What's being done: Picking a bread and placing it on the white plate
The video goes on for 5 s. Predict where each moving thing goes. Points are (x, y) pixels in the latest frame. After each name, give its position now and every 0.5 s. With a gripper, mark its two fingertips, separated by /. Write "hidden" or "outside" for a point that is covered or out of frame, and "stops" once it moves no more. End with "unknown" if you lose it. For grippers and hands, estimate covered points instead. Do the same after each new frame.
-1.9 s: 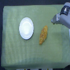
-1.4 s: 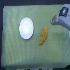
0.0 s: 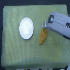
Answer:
golden bread loaf: (44, 35) (44, 35) (44, 35) (43, 35) (43, 35) (44, 35) (43, 34) (43, 33) (43, 31) (42, 30) (37, 26)
gray robot gripper: (44, 29)/(52, 30) (42, 31)/(50, 32) (40, 33)/(48, 34) (40, 33)/(48, 34) (40, 33)/(48, 34) (41, 33)/(48, 34) (41, 32)/(47, 33) (41, 31)/(47, 32) (41, 29)/(46, 30) (40, 28)/(45, 29) (36, 24)/(41, 25)

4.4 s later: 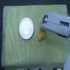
golden bread loaf: (42, 31) (38, 27) (34, 25) (27, 26) (26, 26) (26, 26) (26, 27) stops
gray robot gripper: (41, 29)/(46, 30) (36, 25)/(42, 26) (32, 22)/(37, 23) (25, 24)/(30, 24) (24, 23)/(29, 24) (24, 24)/(29, 24) (23, 25)/(30, 26) (22, 23)/(30, 24) (24, 20)/(32, 21) (25, 16)/(33, 17) (29, 16)/(37, 17)

